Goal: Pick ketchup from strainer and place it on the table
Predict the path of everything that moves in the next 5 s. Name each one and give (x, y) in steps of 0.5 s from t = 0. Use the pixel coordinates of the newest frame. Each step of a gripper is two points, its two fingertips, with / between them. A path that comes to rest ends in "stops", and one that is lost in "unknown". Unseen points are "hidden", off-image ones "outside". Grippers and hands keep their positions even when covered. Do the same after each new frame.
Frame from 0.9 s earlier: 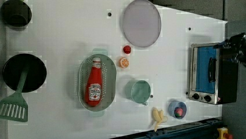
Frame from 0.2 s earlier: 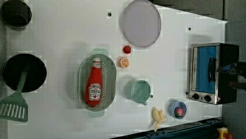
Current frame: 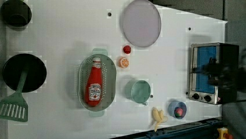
red ketchup bottle: (94, 84) (94, 84) (94, 84) (94, 84) (95, 82) (96, 80) (94, 81) (104, 82) (118, 68) (159, 46) (191, 35)
black robot gripper: (191, 71)/(208, 82) (135, 89)/(151, 92) (104, 96)/(118, 102) (95, 97)/(108, 100) (89, 94)/(102, 95) (87, 90)/(99, 92) (86, 93)/(97, 94) (94, 94)/(105, 96) (106, 81)/(119, 84) (149, 54)/(161, 61) (182, 41)/(193, 49)

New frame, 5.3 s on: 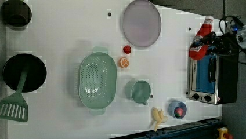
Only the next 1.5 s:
red ketchup bottle: (201, 40) (185, 51) (168, 59) (161, 60)
black robot gripper: (192, 45)/(203, 52) (178, 56)/(188, 63) (162, 63)/(171, 70) (156, 63)/(168, 71)

